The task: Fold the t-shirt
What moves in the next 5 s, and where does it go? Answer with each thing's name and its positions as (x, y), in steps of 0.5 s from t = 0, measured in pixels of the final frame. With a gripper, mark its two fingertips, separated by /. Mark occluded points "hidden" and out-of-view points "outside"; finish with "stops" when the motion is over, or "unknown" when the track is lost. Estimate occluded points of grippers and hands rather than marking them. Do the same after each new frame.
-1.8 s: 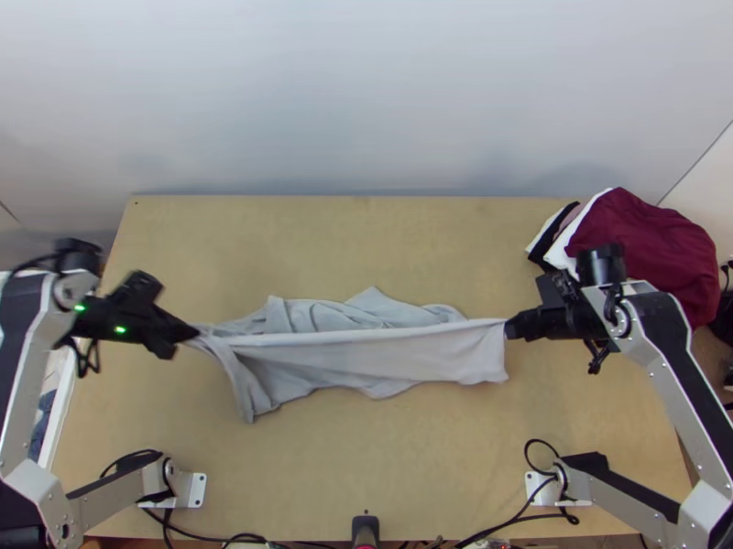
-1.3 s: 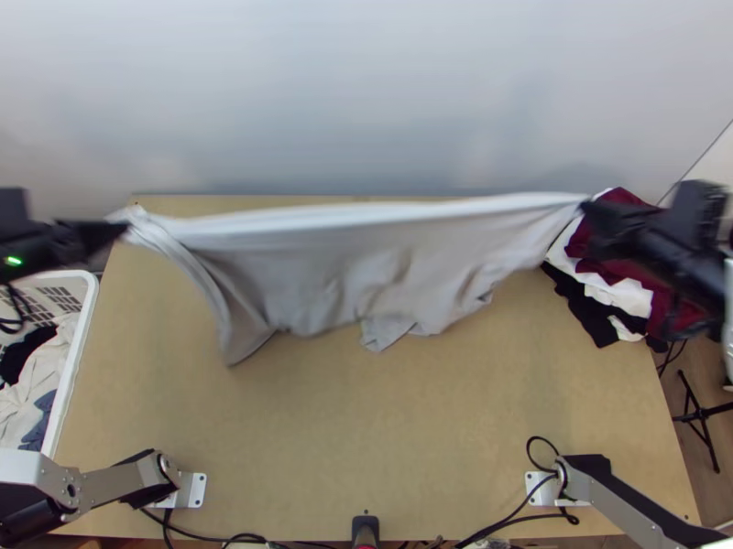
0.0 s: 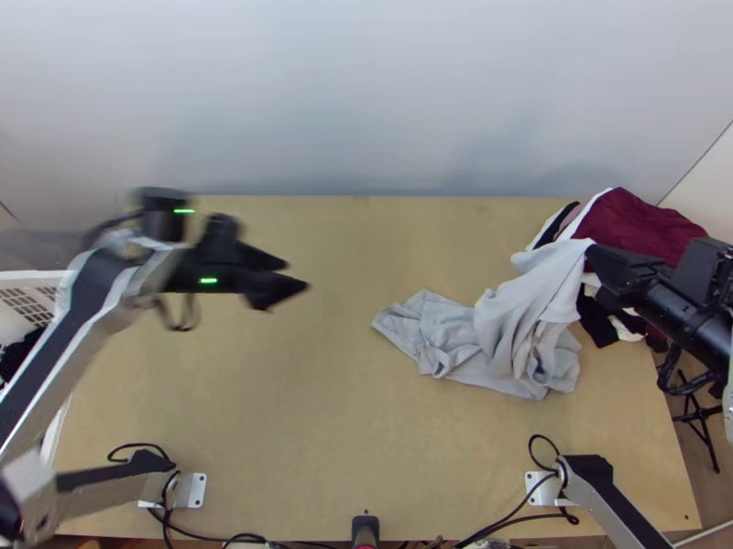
light grey t-shirt: (502, 335) (502, 337) (504, 341) (504, 341) (504, 340) (504, 337) (450, 300) (364, 205) (368, 242) (371, 279) (369, 308)
robot's left gripper: (285, 265)/(306, 287) (406, 299)/(426, 333) (443, 326)/(457, 363) (434, 335)/(444, 367) (428, 347)/(431, 357) (429, 331)/(429, 332) (339, 222)/(339, 222) (160, 147)/(160, 147) (86, 139)/(86, 139) (7, 160)/(7, 160) (98, 258)/(99, 258)
robot's right gripper: (580, 241)/(580, 241) (588, 258)/(588, 258) (602, 275)/(602, 275) (604, 273)/(604, 274) (604, 272)/(604, 272) (601, 269)/(601, 269) (564, 219)/(564, 219) (564, 126)/(564, 126) (598, 129)/(598, 129) (700, 138)/(700, 138) (635, 204)/(635, 204)

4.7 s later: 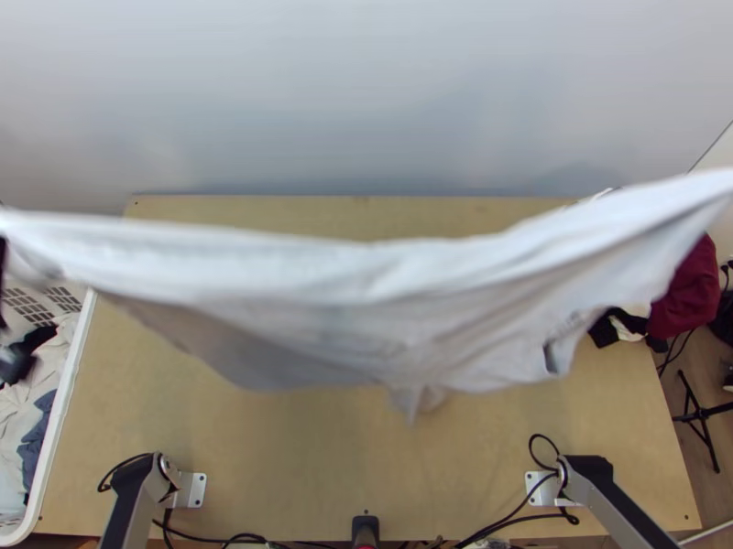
light grey t-shirt: (372, 294) (367, 318) (363, 331) (364, 312) stops
robot's left gripper: (6, 205)/(6, 205) (153, 267)/(153, 267) (233, 242)/(233, 242) (255, 232)/(255, 232) (248, 235)/(248, 235) (232, 229)/(257, 234) (212, 248)/(235, 268) (215, 345)/(228, 380) (223, 357)/(234, 392) (235, 354)/(244, 389) (240, 355)/(247, 388)
robot's right gripper: outside (557, 224)/(557, 224) (498, 200)/(498, 200) (492, 202)/(492, 202) (489, 206)/(490, 206) (477, 204)/(507, 203) (492, 226)/(530, 222) (500, 317)/(538, 310) (484, 347)/(518, 335) (475, 372)/(505, 358) (471, 381)/(497, 366)

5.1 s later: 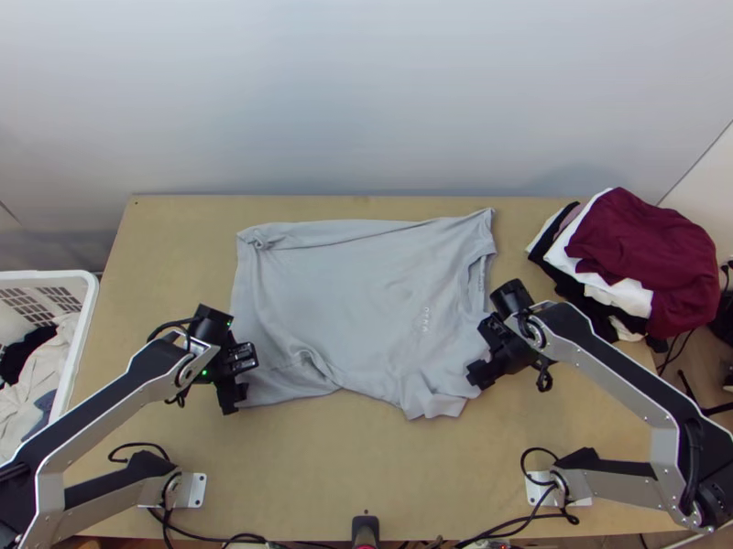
light grey t-shirt: (363, 309) (363, 309) (363, 309) (363, 309) (363, 309) (361, 303) (344, 280) (327, 256) (329, 251) (344, 257) (358, 264)
robot's left gripper: (241, 355)/(248, 387) (244, 360)/(248, 385) (246, 366)/(249, 382) (246, 366)/(248, 379) (246, 374)/(247, 376) (235, 357)/(235, 357) (167, 296)/(167, 296) (60, 207)/(60, 207) outside (11, 169)/(11, 169) outside
robot's right gripper: (471, 382)/(495, 367) (470, 382)/(489, 370) (471, 379)/(478, 374) (471, 377)/(473, 377) (471, 379)/(472, 379) (478, 373)/(479, 372) (495, 313)/(497, 312) (544, 204)/(546, 203) (675, 120)/(677, 118) (648, 151)/(650, 150) (668, 178)/(670, 177)

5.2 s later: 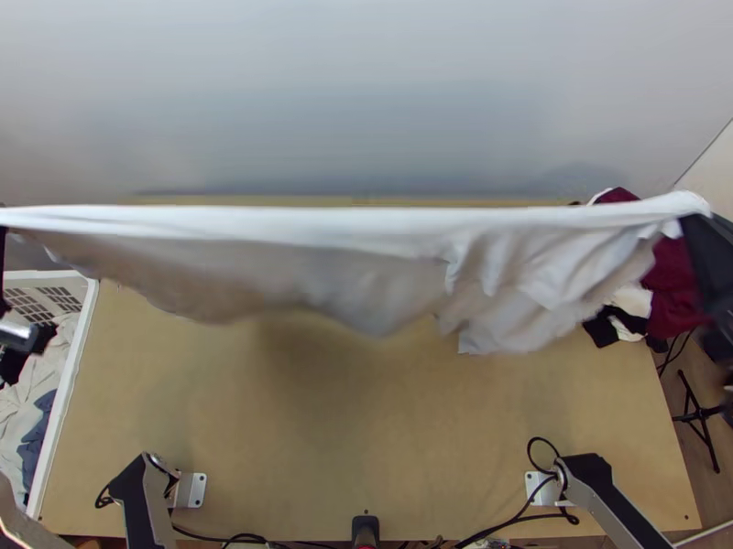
light grey t-shirt: (364, 266) (353, 291) (342, 315) (361, 307) (363, 309) (363, 311) (362, 319) stops
robot's left gripper: outside outside (96, 219)/(96, 219) (213, 220)/(213, 220) (238, 215)/(238, 215) (234, 235)/(234, 235) (227, 256)/(227, 256) (232, 273)/(232, 273) (233, 277)/(234, 278) (229, 279)/(235, 282) (220, 277)/(248, 294)
robot's right gripper: (679, 193)/(681, 193) (707, 209)/(709, 208) (531, 190)/(533, 190) (478, 188)/(480, 188) (464, 197)/(465, 197) (471, 213)/(472, 213) (483, 234)/(484, 234) (485, 256)/(486, 256) (482, 263)/(486, 263) (484, 264)/(491, 264) (478, 270)/(510, 265)

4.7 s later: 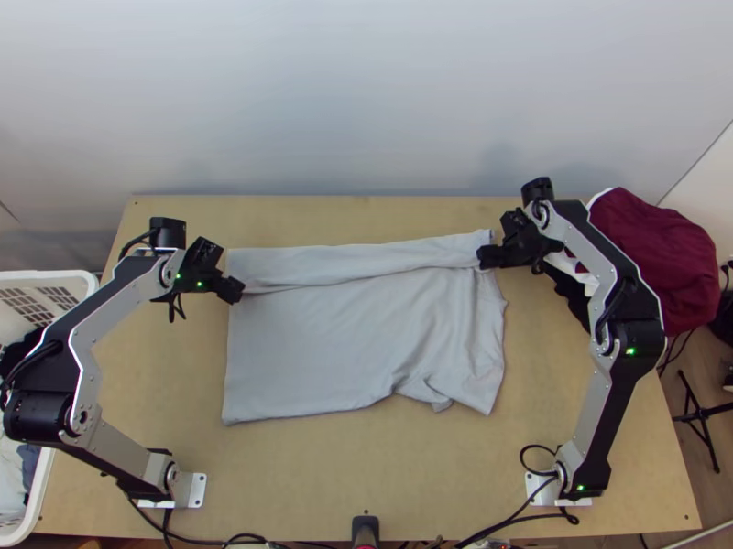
robot's left gripper: (223, 275)/(246, 289) (216, 282)/(244, 301) (219, 331)/(239, 362) (235, 368)/(244, 410) (244, 382)/(248, 422) (245, 398)/(245, 437) (246, 400)/(246, 435) (248, 397)/(249, 426) (251, 406)/(251, 416) (252, 420)/(252, 420) (249, 410)/(250, 427)
robot's right gripper: (478, 268)/(499, 266) (482, 272)/(516, 266) (483, 330)/(518, 319) (482, 380)/(514, 360) (479, 416)/(503, 383) (474, 420)/(494, 387) (472, 413)/(490, 384) (474, 410)/(488, 389) (479, 402)/(483, 396) stops

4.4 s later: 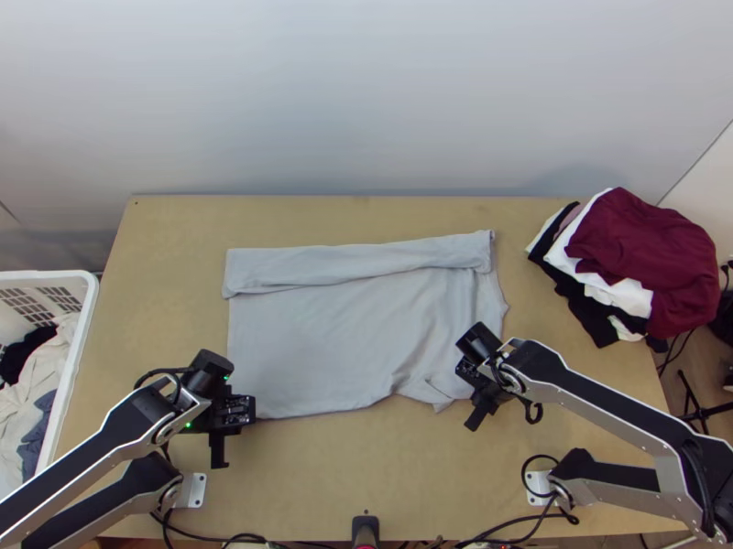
light grey t-shirt: (362, 325) (362, 324) (362, 324) (362, 324) (362, 315) (362, 302) (362, 290) (362, 288) stops
robot's left gripper: (252, 418)/(252, 418) (250, 409)/(250, 429) (249, 417)/(249, 417) (248, 405)/(248, 405) (227, 366)/(227, 366) (228, 319)/(228, 319) (240, 277)/(240, 277) (248, 265)/(248, 265) (241, 266)/(241, 266) (245, 276)/(245, 276) (243, 269)/(243, 269)
robot's right gripper: (480, 398)/(481, 397) (480, 398)/(481, 397) (479, 399)/(479, 398) (464, 391)/(465, 390) (485, 378)/(485, 378) (483, 350)/(483, 350) (482, 310)/(483, 309) (476, 288)/(476, 288) (475, 268)/(476, 268) (473, 265)/(474, 264) (479, 259)/(480, 259)

